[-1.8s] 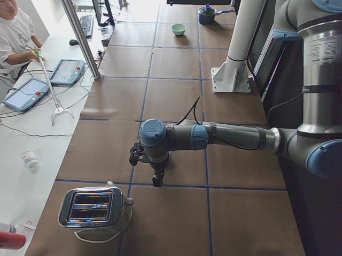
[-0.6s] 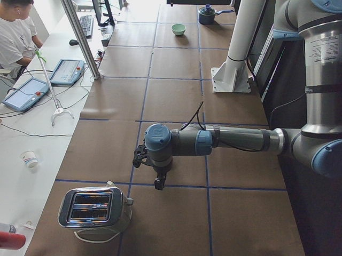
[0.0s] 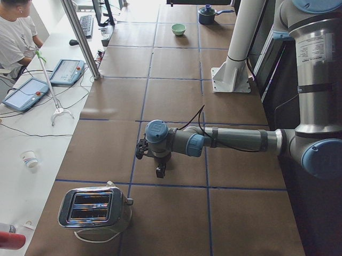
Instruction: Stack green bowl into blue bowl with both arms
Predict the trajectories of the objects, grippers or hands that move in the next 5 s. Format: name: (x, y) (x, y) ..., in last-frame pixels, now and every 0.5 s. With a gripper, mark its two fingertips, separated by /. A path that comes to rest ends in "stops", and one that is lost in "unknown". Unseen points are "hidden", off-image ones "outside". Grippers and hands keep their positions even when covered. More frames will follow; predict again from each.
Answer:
blue bowl: hidden (160, 153) (160, 153) (161, 140) (165, 114) (168, 88) (171, 75) stops
robot's left gripper: (164, 174)/(168, 157) (161, 168)/(163, 153) (160, 166)/(161, 152) (161, 160)/(161, 154) (156, 127)/(156, 126) (169, 82)/(169, 82) (174, 81)/(174, 81) (176, 82)/(176, 81) (175, 82)/(174, 78) (167, 77)/(166, 66) (166, 76)/(165, 65)
robot's right gripper: (173, 9)/(173, 5) (173, 9)/(173, 6) (173, 9)/(173, 6) (173, 10)/(173, 6) (173, 10)/(173, 7) (173, 10)/(173, 7) (173, 10)/(173, 7) (173, 10)/(173, 7) (173, 10)/(173, 7) (174, 15)/(173, 12) (177, 22)/(176, 19)

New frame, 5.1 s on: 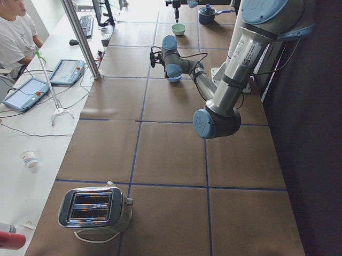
green bowl: (178, 29) (178, 29) (178, 29) hidden hidden hidden hidden hidden (173, 70) stops
robot's left gripper: (166, 77)/(165, 65) (166, 77)/(165, 65) (166, 76)/(165, 65) (165, 72)/(164, 60) (163, 69)/(162, 56) (163, 70)/(161, 57) (163, 71)/(161, 58) (163, 71)/(161, 58) (163, 71)/(162, 58) (163, 71)/(162, 58) (161, 76)/(160, 63)
robot's right gripper: (178, 24)/(177, 21) (181, 31)/(180, 28) (180, 32)/(180, 31) (176, 30)/(176, 30) (172, 46)/(173, 46) (175, 64)/(175, 64) (174, 67)/(175, 67) (174, 68)/(174, 68) (174, 69)/(175, 68) (174, 62)/(177, 60) (171, 42)/(174, 39)

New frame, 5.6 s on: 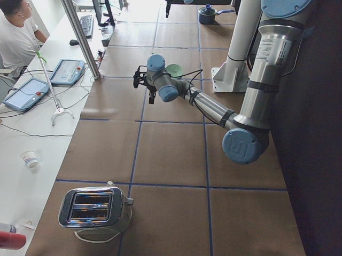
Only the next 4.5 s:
robot's left gripper: (151, 105)/(153, 92) (136, 135)/(143, 121) (136, 169)/(145, 152) (145, 186)/(154, 168) (164, 187)/(168, 168) (169, 184)/(174, 164) (167, 184)/(172, 164) (166, 182)/(169, 163) (166, 185)/(169, 165) (161, 183)/(165, 164)
robot's right gripper: (167, 18)/(168, 16) (169, 7)/(168, 3) (171, 4)/(169, 0) (171, 4)/(170, 0) (173, 4)/(171, 1) (175, 4)/(173, 0) (175, 3)/outside (177, 3)/outside (179, 4)/(177, 0) (181, 5)/(179, 1)

